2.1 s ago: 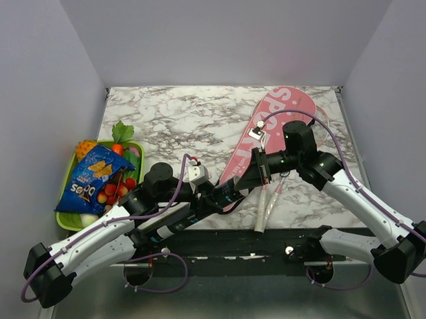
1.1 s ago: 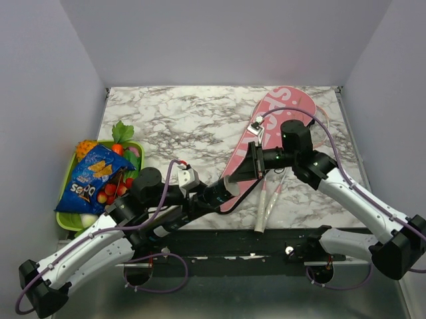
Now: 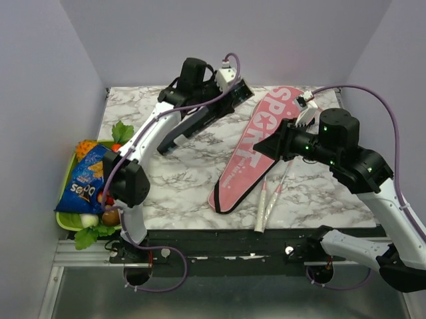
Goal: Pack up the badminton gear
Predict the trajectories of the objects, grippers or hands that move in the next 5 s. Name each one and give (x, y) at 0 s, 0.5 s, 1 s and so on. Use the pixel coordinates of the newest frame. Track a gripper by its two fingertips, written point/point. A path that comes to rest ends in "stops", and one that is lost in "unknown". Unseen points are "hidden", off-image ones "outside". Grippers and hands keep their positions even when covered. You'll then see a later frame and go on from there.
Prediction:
black shuttlecock tube: (205, 118) (191, 111) (180, 117) stops
robot's left gripper: (225, 97)/(233, 110) (204, 88)/(214, 97) (194, 94)/(204, 104) (189, 92)/(203, 105) (215, 97)/(230, 110) (235, 164)/(249, 178) (233, 169)/(248, 183) (216, 167)/(236, 175) (222, 169)/(241, 181) (230, 167)/(247, 183) (234, 166)/(250, 181)
robot's right gripper: (254, 146)/(260, 145) (254, 149)/(262, 149) (250, 146)/(262, 147) (255, 138)/(270, 143) (273, 136)/(287, 143) (269, 148)/(278, 154) (268, 152)/(278, 159) (267, 158)/(276, 163) (271, 158)/(271, 158) (271, 153)/(271, 153) (271, 146)/(271, 146)

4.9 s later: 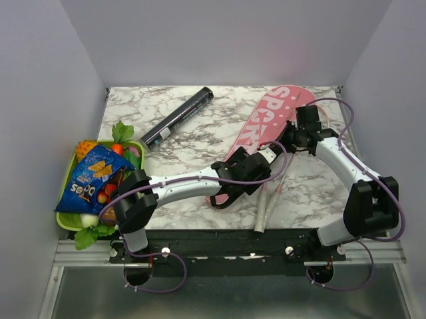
pink racket bag: (262, 140) (265, 142) (264, 141) (245, 132) (232, 134) (230, 136) (230, 137) (230, 137) (232, 136) stops
pink badminton racket: (290, 163) (290, 163) (290, 163) (290, 163) (290, 163) (290, 163) (290, 163) (294, 162) (305, 159) (297, 173) (289, 189)
robot's left gripper: (234, 166)/(250, 182) (234, 168)/(246, 180) (236, 172)/(236, 172) (206, 146)/(206, 146) (204, 159)/(204, 159) (208, 169)/(208, 169) (208, 170)/(208, 170) (209, 170)/(209, 170) (213, 168)/(213, 168) (215, 166)/(215, 166) (216, 162)/(216, 162)
robot's right gripper: (271, 146)/(271, 146) (272, 145)/(272, 145) (272, 148)/(273, 148) (272, 136)/(280, 141) (278, 153)/(290, 160) (282, 163)/(294, 169) (289, 167)/(289, 167) (296, 162)/(296, 162) (305, 163)/(305, 163) (298, 177)/(298, 177) (290, 190)/(290, 190)

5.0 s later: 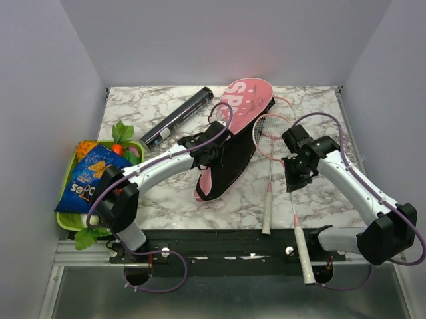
pink racket bag: (234, 135) (234, 134) (238, 136) (241, 137) (243, 138) (248, 138) (248, 139) (247, 139) stops
pink badminton racket: (289, 189) (276, 186) (257, 176) (255, 163) (256, 152) (263, 152) (262, 152) (262, 152) (261, 150) (259, 148) (257, 148)
pink badminton racket: (271, 163) (271, 163) (271, 163) (272, 163) (274, 163) (282, 161) stops
robot's left gripper: (216, 162)/(216, 162) (216, 160)/(216, 160) (225, 165)/(225, 165) (231, 170)/(231, 170) (238, 175)/(238, 175) (240, 175)/(240, 175) (237, 178)/(237, 178) (234, 177)/(234, 177) stops
robot's right gripper: (290, 190)/(290, 190) (276, 187)/(276, 187) (257, 172)/(257, 172) (251, 150)/(251, 150) (255, 140)/(266, 140) (265, 182)/(276, 184) (268, 201)/(278, 203) (270, 200)/(280, 202) (273, 200)/(282, 202) (269, 197)/(276, 198) (259, 192)/(265, 194)

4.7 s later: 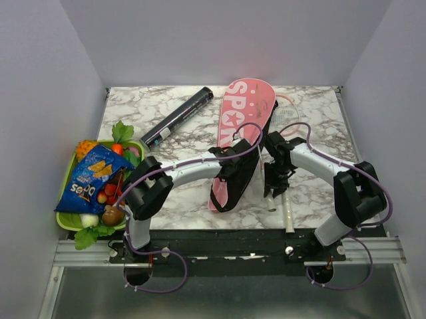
pink racket bag: (243, 140) (244, 140) (246, 141) (246, 143) (246, 144) (246, 144) (249, 144) stops
pink badminton racket: (259, 148) (256, 148) (253, 148) (253, 151) (254, 153) (255, 153) (257, 152) (258, 151) (257, 149) (255, 148) (249, 145)
robot's left gripper: (230, 177)/(230, 177) (235, 179)/(235, 179) (241, 180)/(241, 180) (240, 181)/(244, 182) (242, 180)/(246, 181) (243, 179)/(247, 180) (243, 178)/(250, 180) (233, 169)/(240, 171) (218, 185)/(220, 185) (222, 187)/(224, 188) (219, 189)/(220, 189)
robot's right gripper: (266, 195)/(272, 196) (254, 192)/(260, 194) (245, 186)/(254, 189) (247, 180)/(257, 184) (253, 191)/(263, 194) (257, 199)/(267, 203) (256, 200)/(259, 201) (255, 197)/(258, 199) (253, 193)/(255, 194) (247, 192)/(249, 193) (227, 189)/(232, 191)

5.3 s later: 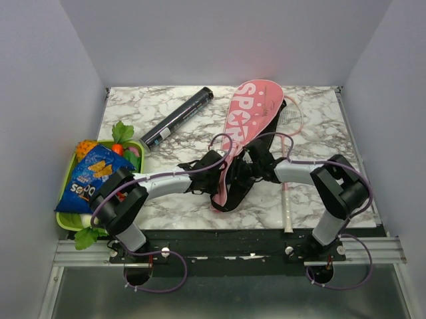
pink racket bag: (248, 140) (246, 141) (246, 142) (246, 142) (246, 142) (246, 142) (247, 142) (247, 142) (246, 141) (250, 138) (257, 133)
pink badminton racket: (245, 143) hidden hidden hidden hidden hidden hidden hidden hidden hidden (258, 134)
pink badminton racket: (284, 162) (284, 162) (284, 162) (284, 162) (284, 162) (284, 163) (285, 165) (285, 168) (285, 169) (289, 171) (295, 174)
robot's left gripper: (216, 191)/(218, 191) (208, 187)/(210, 188) (206, 178)/(213, 180) (214, 175)/(226, 179) (226, 175)/(239, 182) (228, 174)/(242, 182) (232, 178)/(245, 187) (229, 179)/(241, 189) (234, 185)/(234, 185) (233, 180)/(233, 180) (228, 156)/(228, 156)
robot's right gripper: (220, 183)/(227, 188) (233, 182)/(243, 186) (262, 162)/(277, 166) (280, 158)/(294, 162) (281, 160)/(289, 163) (283, 162)/(283, 162) (286, 165)/(286, 165) (285, 168)/(285, 168) (285, 169)/(285, 169) (292, 167)/(292, 167) (298, 172)/(298, 172)

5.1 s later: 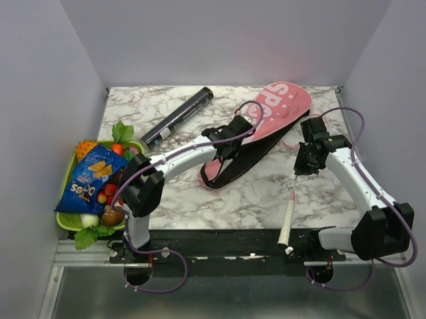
pink racket bag: (258, 132) (262, 130) (257, 126) (250, 124) (240, 124) (236, 125) (234, 128) (235, 130) (238, 132) (241, 132) (243, 132)
pink badminton racket: (258, 134) (262, 131) hidden hidden (240, 125) (236, 126) (235, 129) (236, 131) (239, 132) (243, 132) (244, 132)
pink badminton racket: (296, 174) (298, 173) (289, 183) (283, 190) (282, 193) (278, 198) (278, 187) (278, 180) (278, 176) (281, 172) (280, 169)
robot's left gripper: (228, 152)/(228, 152) (231, 147)/(231, 147) (223, 142)/(223, 142) (214, 139)/(214, 139) (199, 137)/(199, 137) (199, 136)/(199, 136) (199, 145)/(199, 145) (203, 150)/(203, 150) (207, 153)/(207, 153) (217, 148)/(217, 148) (224, 152)/(224, 152)
robot's right gripper: (297, 173)/(297, 173) (298, 173)/(298, 173) (286, 180)/(286, 180) (278, 188)/(278, 188) (280, 190)/(280, 190) (276, 194)/(276, 194) (282, 180)/(282, 180) (276, 179)/(276, 179) (279, 173)/(279, 173) (282, 172)/(282, 172) (281, 162)/(281, 162)

